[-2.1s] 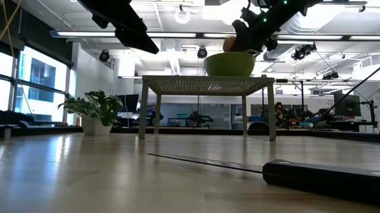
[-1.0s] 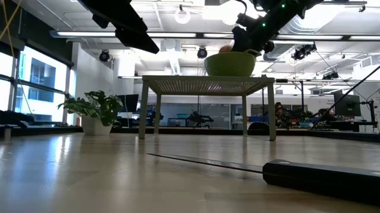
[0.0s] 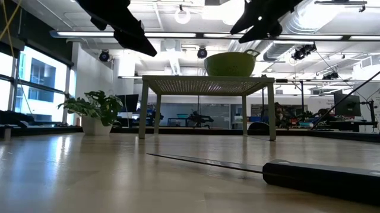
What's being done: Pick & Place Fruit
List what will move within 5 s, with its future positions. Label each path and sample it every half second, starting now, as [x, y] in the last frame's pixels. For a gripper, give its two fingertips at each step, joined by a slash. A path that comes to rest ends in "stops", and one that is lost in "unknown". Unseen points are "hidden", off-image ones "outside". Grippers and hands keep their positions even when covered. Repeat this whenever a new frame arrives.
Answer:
robot's right gripper: [231, 33]/[239, 41] [244, 29]/[251, 45] [276, 29]/[287, 52] [328, 33]/[340, 56] outside outside outside outside outside outside [350, 27]/[330, 54]

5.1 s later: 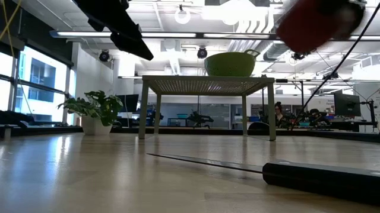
red apple: [311, 23] [239, 14] [213, 17] [229, 6] [241, 14] [243, 35] [243, 44] [242, 45] [243, 46] [246, 47] [249, 49]
robot's right gripper: [318, 17]/[304, 45] [229, 9]/[229, 26] [203, 20]/[212, 26] [222, 5]/[233, 10] [234, 15]/[247, 18] [237, 39]/[249, 43] [235, 46]/[247, 51] [235, 47]/[249, 52] [235, 48]/[249, 52] [235, 48]/[252, 52] [232, 43]/[250, 47]

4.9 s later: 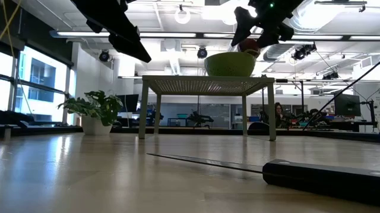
robot's left gripper: [149, 60]/[138, 43] [149, 60]/[137, 43] [151, 62]/[138, 46] [150, 63]/[136, 46] [139, 70]/[122, 52] [115, 86]/[99, 73] [109, 89]/[94, 77] stops
robot's right gripper: [233, 45]/[251, 49] [230, 40]/[247, 43] [232, 25]/[247, 30] outside/[241, 12] outside outside outside outside outside/[265, 5] [328, 17]/[290, 68] outside/[266, 29]

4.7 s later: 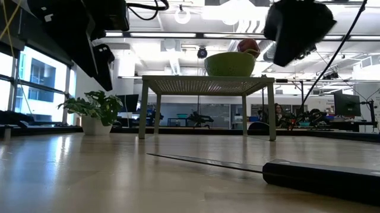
black-handled knife: [277, 172] [277, 172] [277, 172] [277, 172] [277, 172] [265, 177] [251, 182] [251, 184] [250, 184] [255, 173] [262, 160]
robot's right gripper: [320, 2]/[283, 63] outside/[268, 37] [345, 44]/[304, 82] outside/[364, 116] outside/[378, 155] [365, 181]/[345, 171] [374, 183]/[353, 165] outside/[365, 170] outside/[349, 167] [357, 177]/[347, 170] [344, 173]/[341, 169]

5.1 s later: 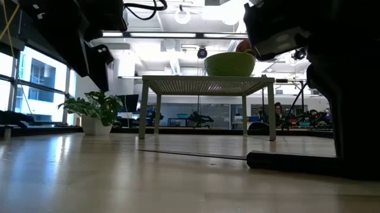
black-handled knife: [262, 160] [263, 159] [263, 151] [260, 98] [270, 79] [248, 44] [217, 35] [198, 32] [182, 16] [182, 4] [184, 0]
robot's left gripper: [106, 90]/[86, 76] [97, 92]/[74, 76] [94, 93]/[69, 79] [95, 93]/[68, 79] [93, 93]/[63, 80] [108, 84]/[80, 70] [143, 58]/[124, 33] [158, 47]/[159, 30] [164, 35]/[168, 18] [160, 8]/outside outside
robot's right gripper: [344, 173]/[341, 169] [349, 173]/[346, 169] [355, 174]/[352, 170] [337, 115]/[335, 117] [338, 89]/[337, 92] [275, 53]/[279, 56] [232, 42]/[237, 44] [214, 45]/[219, 46] [189, 26]/[194, 28] [197, 10]/[201, 11] [191, 5]/[195, 6]

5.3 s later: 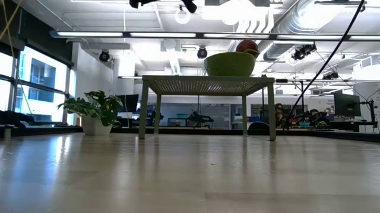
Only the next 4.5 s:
black-handled knife: [183, 0] [182, 0] [182, 0] [178, 0] [175, 1] [174, 2] [169, 9] [165, 23] [159, 28] [160, 29]
robot's left gripper: outside outside outside outside outside outside [172, 7]/[173, 4] [169, 22]/[170, 18] [164, 34]/[165, 30] [166, 37]/[168, 33]
robot's right gripper: outside outside outside outside/[183, 1] [176, 2]/[180, 3] [173, 2]/[185, 5] [191, 2]/[203, 4] [211, 19]/[220, 19] [212, 26]/[221, 26] [213, 28]/[222, 28]

